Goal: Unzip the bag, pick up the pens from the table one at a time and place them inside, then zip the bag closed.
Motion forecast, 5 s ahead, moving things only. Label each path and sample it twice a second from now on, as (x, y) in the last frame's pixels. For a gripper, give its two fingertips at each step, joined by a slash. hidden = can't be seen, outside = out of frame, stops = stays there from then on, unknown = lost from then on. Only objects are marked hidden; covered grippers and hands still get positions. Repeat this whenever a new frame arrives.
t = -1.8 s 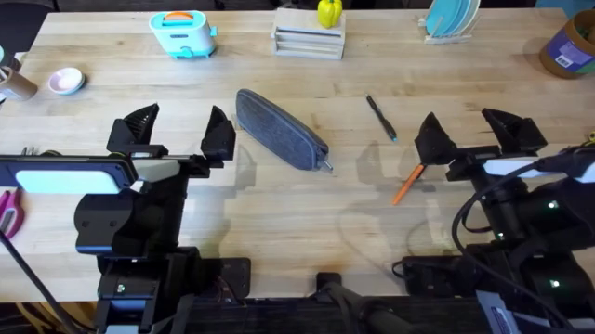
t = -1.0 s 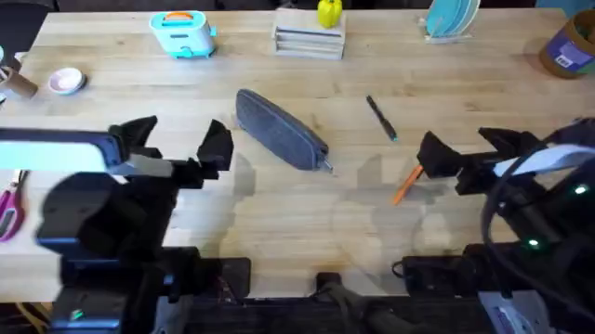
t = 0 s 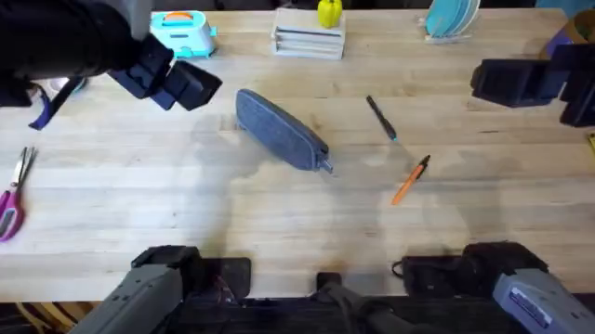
robot's left gripper: (153, 20)/(207, 68) (188, 37)/(209, 95) (209, 47)/(220, 95) (238, 71)/(243, 111) (255, 82)/(256, 120) (254, 89)/(255, 115) (254, 103)/(254, 103) stops
robot's right gripper: (480, 72)/(546, 70) (481, 68)/(548, 66) (484, 60)/(551, 58) (484, 60)/(551, 58) (484, 60)/(551, 58) (484, 61)/(551, 59) (472, 70)/(531, 72) (371, 123)/(409, 121) (314, 156)/(346, 144) (298, 159)/(329, 149) (306, 159)/(316, 156)

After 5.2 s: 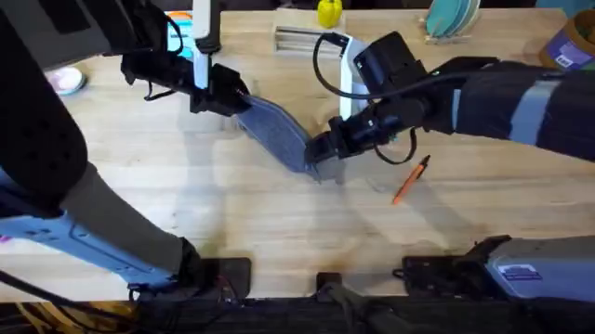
grey zippered pencil bag: (277, 133) (277, 132) (278, 129) (279, 123) (283, 102) stops
robot's left gripper: (253, 101)/(253, 101) (253, 101)/(253, 101) (253, 101)/(253, 101) (252, 100)/(252, 100) (251, 99)/(251, 99) (250, 99)/(250, 99) (249, 99)/(249, 99) (249, 99)/(249, 99) (249, 99)/(249, 99) (249, 82)/(250, 119) (209, 50)/(218, 96)
robot's right gripper: (308, 159)/(312, 158) (309, 159)/(309, 159) (308, 132)/(308, 132) (302, 109)/(302, 109) (293, 70)/(293, 70) (271, 79)/(271, 79) (240, 84)/(241, 84) (247, 88)/(280, 81) (289, 48)/(324, 30) (292, 46)/(313, 32) (274, 64)/(274, 64)

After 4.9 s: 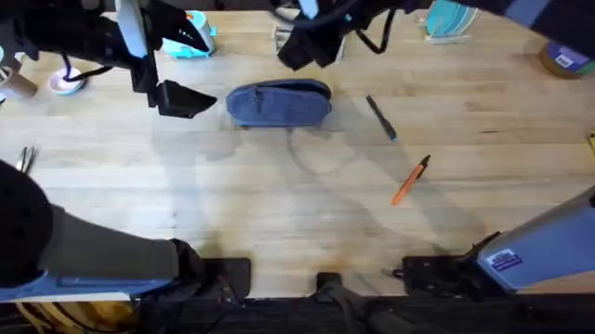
robot's right gripper: (281, 56)/(281, 55) (278, 77)/(278, 77) (288, 82)/(288, 82) (277, 88)/(277, 88) (275, 99)/(275, 99) (274, 119)/(278, 84) (276, 108)/(282, 67) (338, 93)/(361, 40) (390, 92)/(427, 55) (387, 113)/(423, 93) (372, 123)/(404, 108)

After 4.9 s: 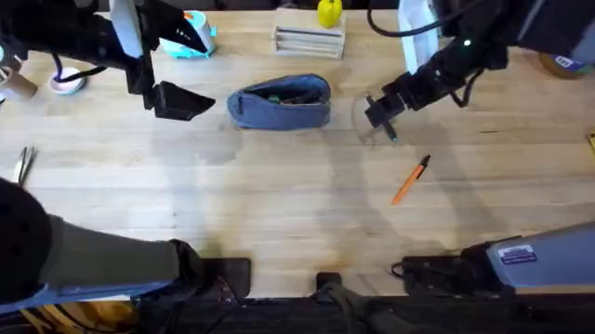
black pen with teal tip: (381, 118) (381, 118) (382, 118) (381, 102) (347, 63) (310, 86) (295, 97) stops
robot's right gripper: (375, 120)/(408, 104) (367, 122)/(397, 107) (375, 119)/(389, 112) (382, 122)/(382, 122) (345, 62)/(345, 62) (305, 89)/(305, 89) (293, 98)/(293, 98) (297, 119)/(286, 80) (309, 99)/(303, 50) (368, 101)/(377, 47) (393, 95)/(427, 48)

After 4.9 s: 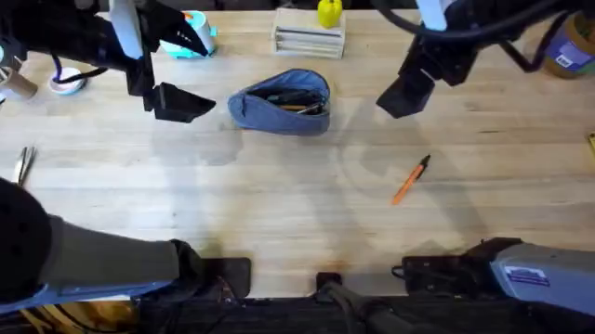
orange pen: (411, 180) (411, 180) (411, 180) (411, 180) (411, 180) (411, 180) (411, 180) (414, 182) (390, 101) (349, 49) (301, 62)
robot's right gripper: (381, 96)/(409, 49) (456, 109)/(515, 64) (455, 137)/(519, 137) (430, 147)/(479, 170) (400, 164)/(441, 188) (390, 168)/(429, 191) (393, 179)/(429, 205) (407, 192)/(415, 198) (397, 143)/(397, 143) (350, 36)/(350, 36) (308, 83)/(308, 83)

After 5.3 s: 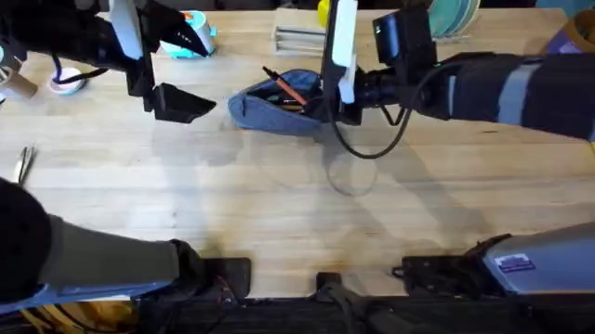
robot's left gripper: (208, 53)/(217, 99) (208, 52)/(217, 99) (208, 53)/(217, 99) (208, 53)/(217, 99) (208, 52)/(217, 98) (208, 51)/(217, 98) (208, 51)/(217, 98) (209, 53)/(217, 99) (208, 50)/(217, 97) (220, 77)/(224, 114) (221, 80)/(225, 116)
robot's right gripper: (304, 104)/(304, 103) (306, 109)/(306, 109) (307, 93)/(307, 93) (317, 101)/(317, 101) (309, 97)/(309, 97) (305, 106)/(293, 66) (309, 103)/(303, 58) (299, 65)/(320, 14) (280, 66)/(319, 60) (232, 86)/(278, 85) (217, 91)/(259, 98)

